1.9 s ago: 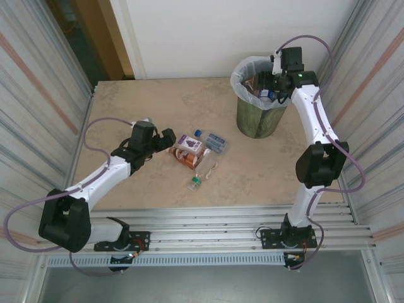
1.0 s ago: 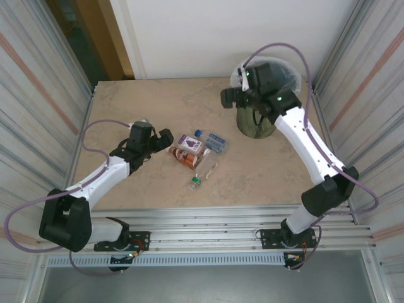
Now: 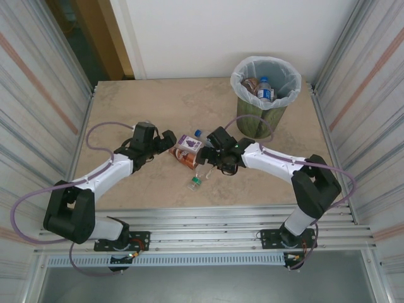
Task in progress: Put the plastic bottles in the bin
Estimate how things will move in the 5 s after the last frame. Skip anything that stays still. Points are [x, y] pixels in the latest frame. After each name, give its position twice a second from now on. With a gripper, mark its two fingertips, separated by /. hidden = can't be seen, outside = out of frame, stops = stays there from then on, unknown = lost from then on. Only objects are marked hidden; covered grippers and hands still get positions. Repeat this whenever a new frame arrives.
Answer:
clear bottle with green label: [202, 172] [202, 172] [202, 172] [204, 173] [208, 176] [221, 130] [264, 81] [284, 69] [279, 86] hidden hidden
robot's right gripper: [201, 160]/[221, 166] [200, 163]/[217, 170] [200, 162]/[214, 168] [199, 165]/[215, 170] [203, 168]/[215, 171] [209, 120]/[224, 120] [263, 62]/[281, 63] [279, 58]/[294, 59] [272, 75]/[290, 75] [271, 76]/[290, 75] [262, 75]/[281, 73]

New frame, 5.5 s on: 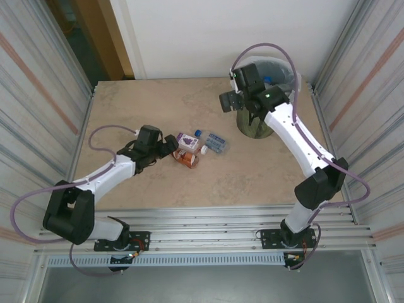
orange-brown label bottle: [184, 157] [184, 157] [184, 157] [184, 157] [179, 159] [175, 161] [171, 151] [174, 134] [184, 126] [196, 123] [211, 110]
robot's left gripper: [156, 153]/[174, 143] [166, 156]/[184, 146] [169, 158]/[187, 148] [171, 161]/[189, 151] [170, 165]/[188, 157] [170, 168]/[184, 163] [167, 166]/[179, 162] [171, 146]/[182, 147] [184, 134]/[194, 138] [195, 134]/[203, 140] [194, 131]/[209, 142]
robot's right gripper: [228, 99]/[252, 92] [225, 114]/[249, 108] [223, 119]/[247, 114] [222, 120]/[246, 116] [222, 121]/[245, 118] [222, 121]/[245, 118] [220, 122]/[244, 119] [212, 117]/[234, 118] [195, 114]/[212, 115] [190, 113]/[201, 114] [195, 116]/[202, 116]

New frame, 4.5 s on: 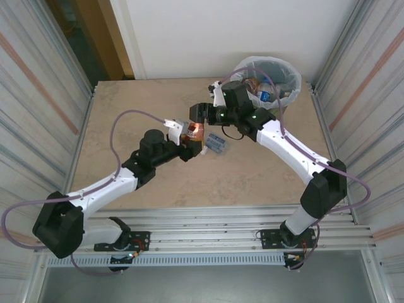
orange-brown label bottle: [197, 122] [212, 109] [230, 95] [274, 67] [279, 82] [279, 89] [280, 91] [280, 93] [282, 93] stops
robot's left gripper: [194, 135]/[203, 140] [194, 132]/[209, 142] [185, 126]/[202, 137] [175, 127]/[195, 135] [171, 130]/[191, 136] [171, 133]/[191, 138] [172, 134]/[192, 138] [171, 134]/[191, 138] [174, 136]/[193, 140] [166, 135]/[187, 134] [160, 140]/[179, 133]
robot's right gripper: [190, 113]/[201, 114] [195, 116]/[201, 116] [219, 85]/[227, 85] [275, 46]/[284, 47] [279, 66]/[288, 68] [274, 76]/[287, 78] [273, 73]/[289, 75] [279, 76]/[293, 77] [283, 84]/[291, 85] [278, 81]/[287, 83] [250, 75]/[271, 75]

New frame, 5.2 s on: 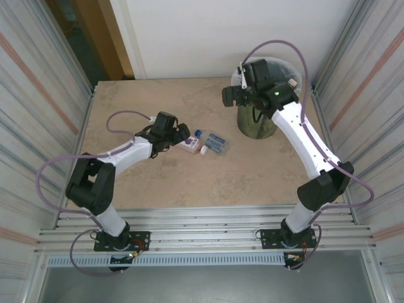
grape label bottle with white cap: [191, 144] [191, 144] [194, 142] [194, 141] [193, 142] [187, 147] [182, 151] [181, 148] [188, 143] [194, 142] [194, 144]
robot's left gripper: [166, 141]/[184, 132] [171, 148]/[189, 138] [175, 144]/[193, 135] [176, 142]/[194, 135] [179, 141]/[198, 134] [176, 146]/[194, 140] [174, 149]/[187, 147] [174, 143]/[188, 145] [187, 134]/[199, 142] [191, 134]/[203, 143] [193, 135]/[204, 144]
robot's right gripper: [229, 95]/[254, 91] [224, 108]/[247, 105] [222, 111]/[246, 108] [222, 115]/[245, 113] [222, 117]/[245, 115] [221, 117]/[244, 115] [220, 116]/[242, 115] [219, 119]/[241, 120] [204, 117]/[221, 119] [194, 121]/[209, 124] [196, 126]/[202, 127]

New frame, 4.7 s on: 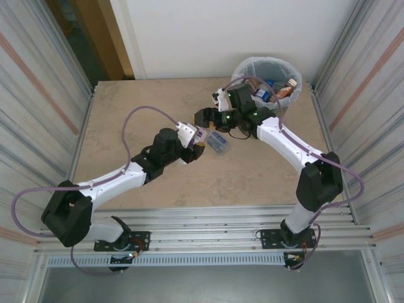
grape label bottle with white cap: [194, 143] [195, 145] [224, 116] [253, 90] [269, 77] [269, 74] [267, 76] [265, 79] stops
robot's left gripper: [191, 135]/[203, 144] [192, 132]/[207, 144] [188, 118]/[207, 134] [180, 123]/[201, 136] [180, 124]/[201, 137] [181, 127]/[201, 139] [182, 128]/[202, 140] [182, 128]/[202, 140] [182, 129]/[202, 140] [180, 127]/[201, 135] [186, 130]/[207, 131]
robot's right gripper: [193, 122]/[205, 125] [196, 128]/[203, 129] [214, 117]/[221, 119] [265, 71]/[272, 75] [285, 64]/[291, 71] [283, 60]/[290, 67] [278, 61]/[289, 71] [281, 64]/[291, 71] [277, 60]/[287, 64] [275, 75]/[283, 78] [271, 82]/[279, 84]

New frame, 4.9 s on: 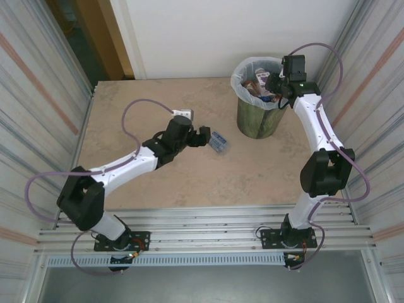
clear bottle with blue cap: [215, 140] [215, 140] [215, 140] [212, 141] [208, 143] hidden hidden [182, 124] [185, 124] [191, 125] [196, 126]
robot's left gripper: [184, 130]/[206, 130] [195, 135]/[215, 133] [200, 137]/[221, 135] [203, 140]/[223, 140] [198, 148]/[211, 148] [187, 148]/[198, 149] [176, 140]/[188, 142] [176, 134]/[188, 138] [181, 133]/[192, 137] [189, 131]/[199, 138] [192, 133]/[202, 140]
robot's right gripper: [271, 82]/[279, 84] [269, 77]/[284, 81] [268, 71]/[288, 76] [264, 79]/[286, 84] [262, 87]/[284, 92] [257, 96]/[279, 101] [243, 103]/[266, 107] [231, 106]/[253, 109] [227, 107]/[248, 111] [209, 113]/[228, 115] [201, 112]/[218, 112]

